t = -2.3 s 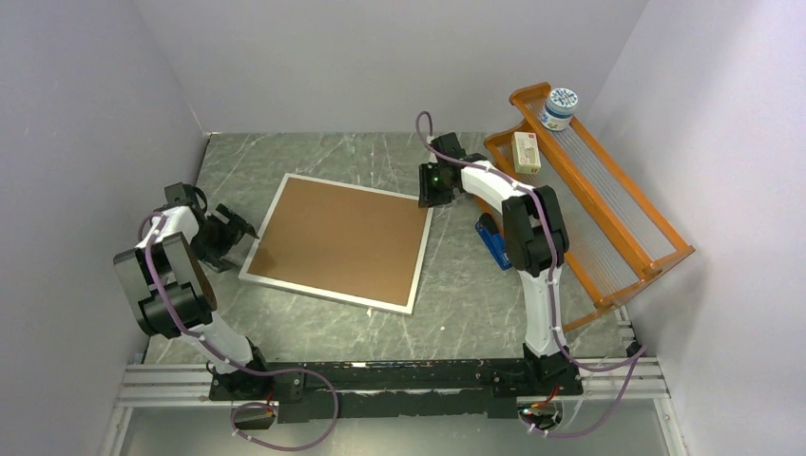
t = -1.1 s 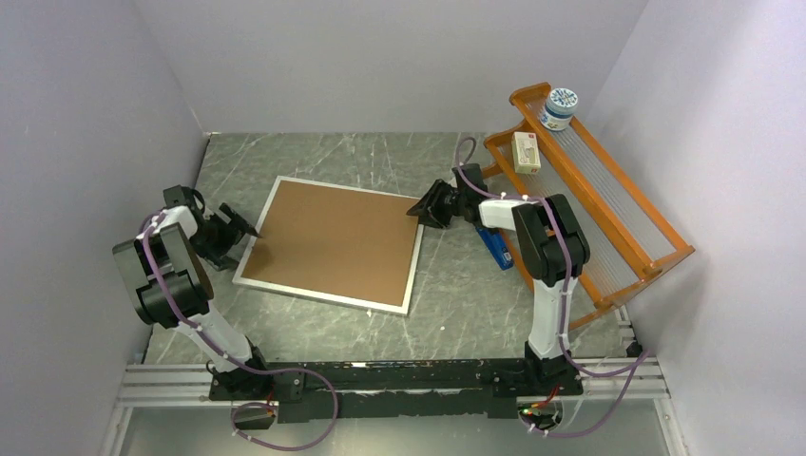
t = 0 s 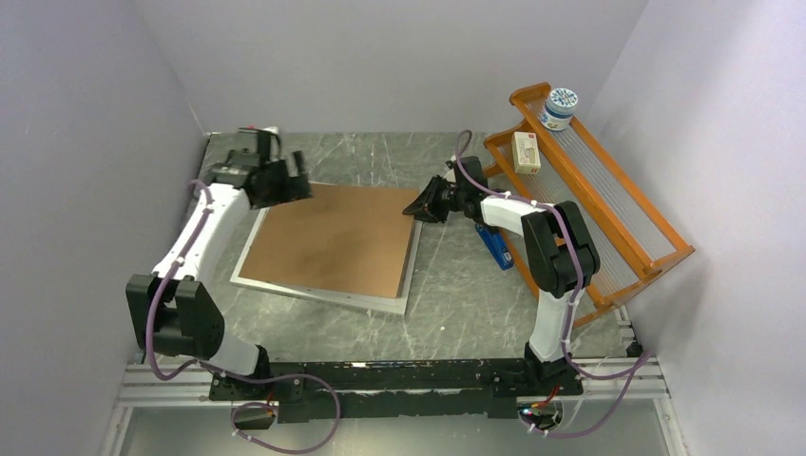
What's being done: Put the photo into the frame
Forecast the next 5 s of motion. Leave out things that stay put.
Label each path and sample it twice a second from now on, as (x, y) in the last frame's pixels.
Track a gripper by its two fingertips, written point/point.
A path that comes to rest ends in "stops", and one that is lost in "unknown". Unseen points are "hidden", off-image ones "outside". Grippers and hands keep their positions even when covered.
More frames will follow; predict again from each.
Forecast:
brown backing board: (334, 238) (334, 239) (332, 238) (329, 235) (320, 228) (315, 223) (315, 223) (315, 224) (311, 222) stops
robot's left gripper: (277, 202)/(310, 194) (359, 221)/(391, 231) (384, 228)/(413, 243) (379, 231)/(408, 249) (386, 228)/(392, 232) (383, 219)/(383, 219) (382, 220)/(382, 220) (382, 221)/(383, 221) (376, 210)/(376, 210) stops
robot's right gripper: (404, 213)/(406, 215) (404, 214)/(407, 217) (403, 212)/(407, 216) (403, 208)/(406, 213) (406, 200)/(410, 207) (417, 191)/(430, 210) (437, 228)/(450, 246) (401, 264)/(419, 279) (387, 273)/(410, 280) (393, 269)/(414, 273) (388, 270)/(413, 274)

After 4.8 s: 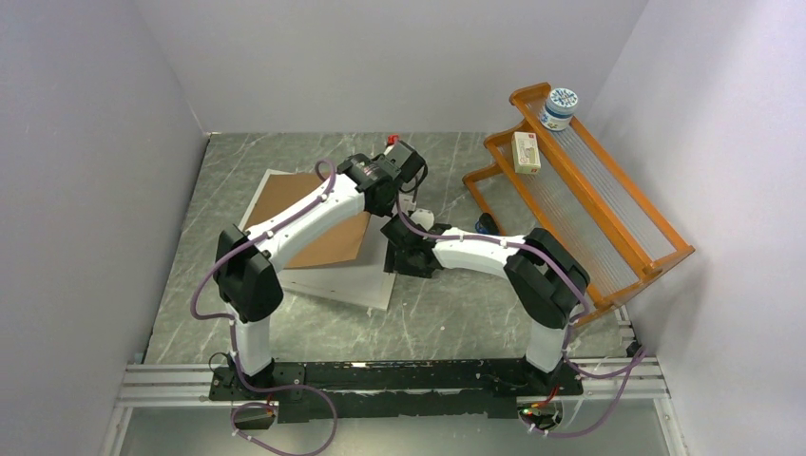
robot's right gripper: (391, 270)/(415, 273) (386, 271)/(412, 274) (389, 272)/(400, 273) (391, 272)/(397, 273) (391, 268)/(404, 271) (405, 242)/(424, 251) (396, 232)/(416, 240) (398, 232)/(414, 239) stops

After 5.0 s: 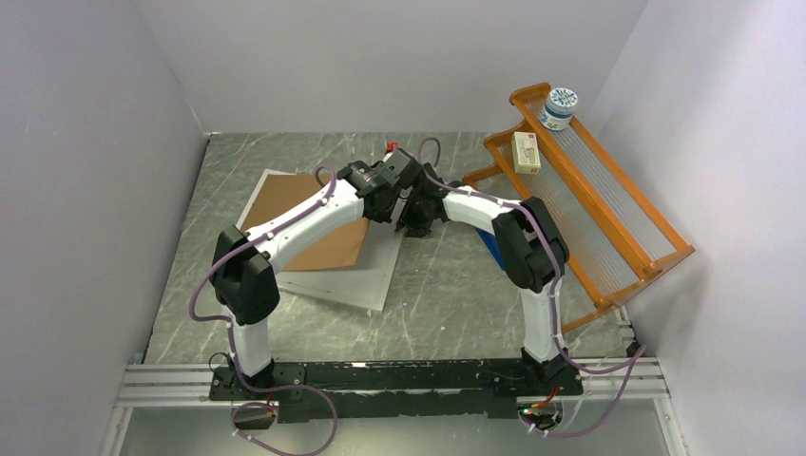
white picture frame: (320, 238) (319, 238) (319, 238) (319, 238) (319, 238) (317, 238) (316, 237) (316, 237) (319, 235) (328, 231) (338, 230)
brown backing board: (307, 223) (306, 224) (306, 224) (306, 224) (306, 224) (307, 225) (316, 237) (316, 237) (319, 235) (328, 231) (338, 229)
robot's left gripper: (371, 214)/(371, 214) (370, 215)/(371, 215) (369, 214)/(370, 214) (369, 214)/(370, 214) (369, 214)/(370, 214) (368, 217)/(371, 218) (364, 241)/(398, 247) (291, 202)/(323, 193) (226, 225)/(248, 204) (242, 222)/(257, 204) (261, 238)/(275, 219)
robot's right gripper: (399, 230)/(408, 235) (395, 251)/(412, 261) (380, 271)/(394, 277) (385, 276)/(390, 278) (385, 275)/(391, 277) (393, 255)/(410, 267) (419, 251)/(435, 265) (406, 235)/(425, 246) (394, 236)/(416, 248) (388, 222)/(406, 233) (417, 191)/(438, 202)

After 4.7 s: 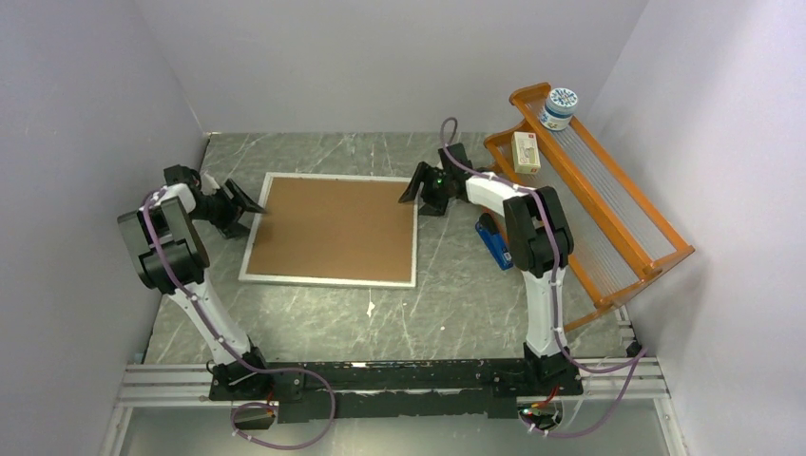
robot's left gripper: (252, 229)/(266, 211) (260, 239)/(274, 220) (261, 238)/(274, 219) (262, 239)/(274, 220) (262, 238)/(274, 220) (261, 239)/(274, 220) (261, 239)/(274, 220) (261, 238)/(273, 221) stops
robot's right gripper: (400, 201)/(418, 212) (425, 209)/(445, 219) (420, 240)/(430, 245) (416, 241)/(425, 246) (416, 238)/(422, 240) (415, 228)/(422, 229) (415, 228)/(430, 227) (386, 240)/(398, 237) (379, 271)/(383, 269) (381, 262)/(391, 258) (375, 255)/(386, 251)

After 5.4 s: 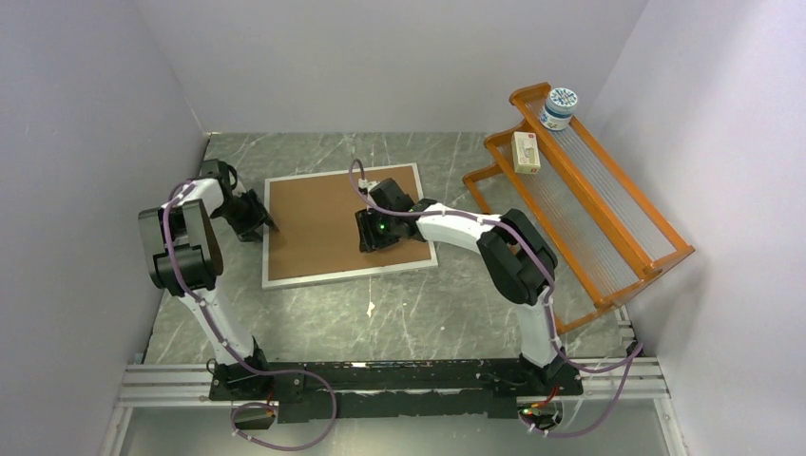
robot's left gripper: (264, 240)/(277, 230) (264, 240)/(278, 230) (262, 255)/(280, 242) (262, 257)/(280, 245) (261, 258)/(285, 243) (263, 261)/(285, 247) (263, 261)/(287, 244) (264, 282)/(274, 269) (268, 291)/(276, 282) stops
robot's right gripper: (361, 251)/(373, 246) (363, 246)/(375, 242) (377, 230)/(390, 227) (408, 213)/(424, 214) (365, 237)/(377, 233) (333, 264)/(344, 257) (325, 273)/(338, 255) (321, 279)/(331, 257) (316, 272)/(325, 252) (311, 269)/(319, 249) (308, 271)/(315, 251)

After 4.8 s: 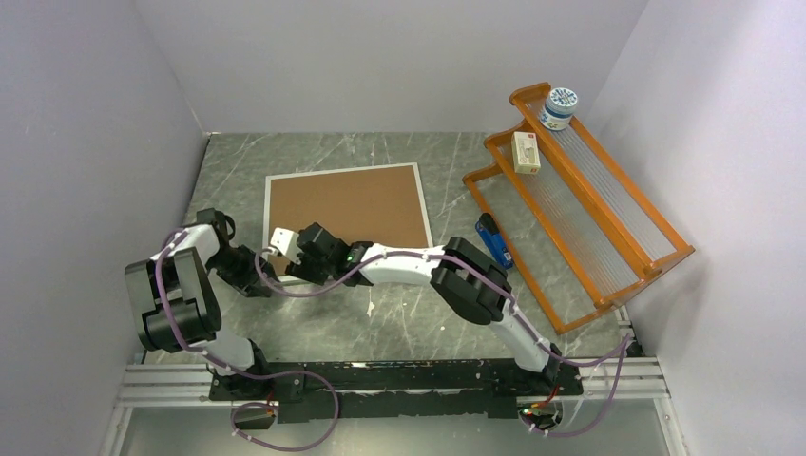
robot's left gripper: (268, 295)/(277, 282) (273, 295)/(281, 282) (270, 293)/(279, 280) (266, 291)/(276, 279) (262, 288)/(273, 276) (244, 247)/(267, 224) (251, 219)/(272, 198) (272, 201)/(289, 183) (294, 176)/(309, 162) (308, 172)/(322, 157) (261, 179)/(282, 161)
robot's right gripper: (308, 272)/(315, 251) (308, 270)/(314, 252) (316, 264)/(326, 245) (315, 262)/(325, 248) (315, 258)/(327, 243) (384, 174)/(413, 171) (408, 195)/(435, 200) (404, 217)/(428, 222) (389, 258)/(415, 257) (395, 257)/(418, 254) (388, 266)/(408, 262)

